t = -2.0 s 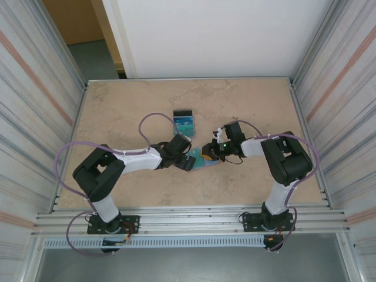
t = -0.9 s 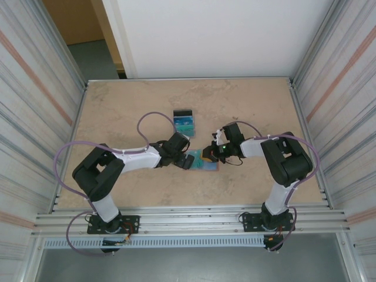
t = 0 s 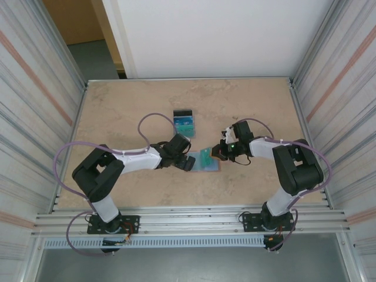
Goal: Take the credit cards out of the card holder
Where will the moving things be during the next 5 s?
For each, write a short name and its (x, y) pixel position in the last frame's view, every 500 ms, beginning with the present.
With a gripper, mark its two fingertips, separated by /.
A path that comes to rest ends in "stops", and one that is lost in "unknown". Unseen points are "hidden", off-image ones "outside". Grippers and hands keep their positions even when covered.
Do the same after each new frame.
teal credit card: (206, 157) (210, 149) (203, 149) (198, 149) (196, 149) (190, 140) (192, 132) (192, 135) (192, 139) (191, 142) (190, 146)
robot's left gripper: (173, 153)/(191, 161) (170, 149)/(189, 156) (181, 128)/(194, 139) (194, 140)/(198, 149) (197, 148)/(197, 148) (187, 138)/(187, 138) (188, 131)/(188, 131) (187, 132)/(187, 133) (182, 124)/(186, 132) (193, 135)/(194, 143) (194, 141)/(194, 141)
robot's right gripper: (210, 155)/(210, 155) (213, 147)/(214, 147) (206, 146)/(206, 146) (200, 147)/(200, 147) (199, 148)/(203, 145) (202, 145)/(208, 141) (194, 143)/(197, 139) (194, 138)/(194, 138) (195, 143)/(195, 143) (195, 149)/(195, 149) (195, 150)/(198, 146)

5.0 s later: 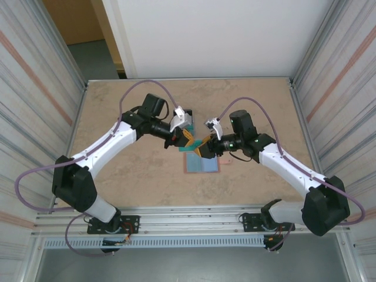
teal credit card: (190, 146) (183, 130) (183, 125) (183, 123) (184, 124) (184, 126) stops
robot's left gripper: (193, 141)/(193, 141) (184, 127)/(184, 127) (186, 120)/(186, 120) (187, 120)/(187, 120) (188, 120)/(188, 120) (188, 122)/(188, 122) (188, 121)/(188, 124) (185, 114)/(186, 117) (164, 119)/(177, 131) (138, 140)/(159, 143) (133, 145)/(153, 145)
robot's right gripper: (195, 150)/(198, 145) (200, 141)/(213, 133) (208, 136)/(224, 132) (208, 136)/(225, 132) (208, 136)/(225, 133) (209, 136)/(226, 132) (210, 136)/(227, 133) (209, 139)/(227, 135) (198, 151)/(211, 147) (188, 163)/(197, 159) (187, 168)/(197, 164)

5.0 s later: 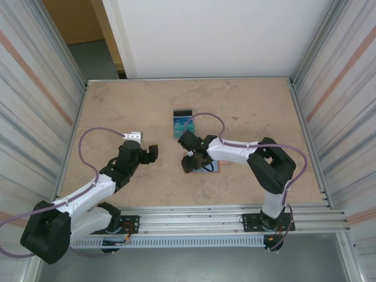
robot's left gripper: (133, 145)/(153, 145) (132, 146)/(153, 146) (133, 146)/(153, 146) (136, 144)/(157, 145) (139, 142)/(161, 144) (140, 141)/(161, 143) (147, 143)/(168, 147) (163, 148)/(183, 154) (166, 152)/(185, 158) stops
robot's right gripper: (187, 168)/(197, 164) (186, 169)/(197, 164) (187, 168)/(197, 164) (190, 167)/(194, 165) (192, 163)/(196, 161) (202, 161)/(207, 159) (210, 157)/(216, 156) (219, 152)/(225, 152) (209, 155)/(213, 155) (197, 159)/(199, 159) (196, 163)/(200, 163)

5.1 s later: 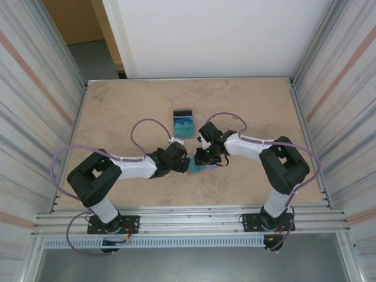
teal credit card: (194, 164) (194, 164) (193, 163) (193, 163) (193, 161) (195, 160) (196, 159) (197, 159) (198, 159) stops
robot's left gripper: (167, 153)/(185, 159) (167, 153)/(185, 159) (166, 153)/(185, 159) (165, 153)/(184, 159) (164, 153)/(183, 159) (165, 152)/(183, 159) (162, 150)/(181, 156) (164, 148)/(183, 154) (172, 146)/(190, 154) stops
robot's right gripper: (196, 163)/(200, 163) (196, 164)/(201, 164) (194, 163)/(198, 164) (195, 162)/(197, 163) (197, 160)/(197, 160) (201, 158)/(201, 158) (202, 158)/(202, 158) (203, 158)/(204, 158) (203, 158)/(204, 158) (200, 156)/(201, 157) (204, 157)/(204, 157)

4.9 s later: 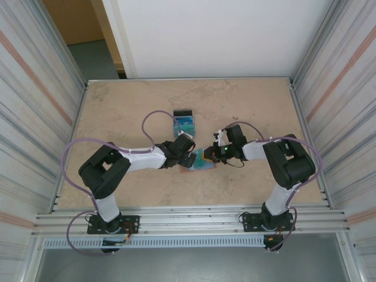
teal credit card: (199, 158) (205, 152) (201, 151) (196, 153) (195, 152) (192, 145) (192, 140) (191, 142) (191, 144) stops
robot's left gripper: (173, 148)/(191, 156) (170, 145)/(188, 153) (176, 133)/(188, 145) (190, 143)/(192, 151) (192, 150)/(192, 150) (186, 146)/(186, 146) (187, 140)/(187, 140) (187, 138)/(187, 138) (184, 129)/(189, 139) (189, 129)/(192, 138) (192, 145)/(192, 145)
robot's right gripper: (201, 157)/(202, 157) (210, 149)/(210, 149) (202, 149)/(202, 149) (196, 150)/(196, 150) (197, 149)/(199, 147) (204, 145)/(209, 140) (198, 144)/(202, 138) (196, 143)/(196, 143) (197, 144)/(197, 144) (195, 151)/(195, 151) (195, 151)/(195, 151)

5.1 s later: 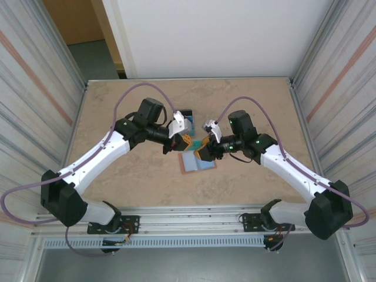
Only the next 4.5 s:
teal credit card: (190, 146) (183, 132) (183, 126) stops
robot's left gripper: (192, 144)/(192, 144) (183, 126)/(183, 126) (185, 122)/(185, 122) (186, 122)/(186, 122) (186, 124)/(186, 124) (187, 123)/(187, 123) (187, 126)/(187, 126) (187, 123)/(187, 126) (180, 112)/(182, 117) (153, 115)/(168, 131)
robot's right gripper: (194, 153)/(197, 148) (197, 145)/(208, 136) (203, 135)/(220, 130) (205, 134)/(222, 129) (205, 133)/(223, 129) (205, 133)/(223, 129) (205, 134)/(223, 129) (205, 134)/(223, 129) (212, 131)/(231, 127) (233, 126)/(254, 128)

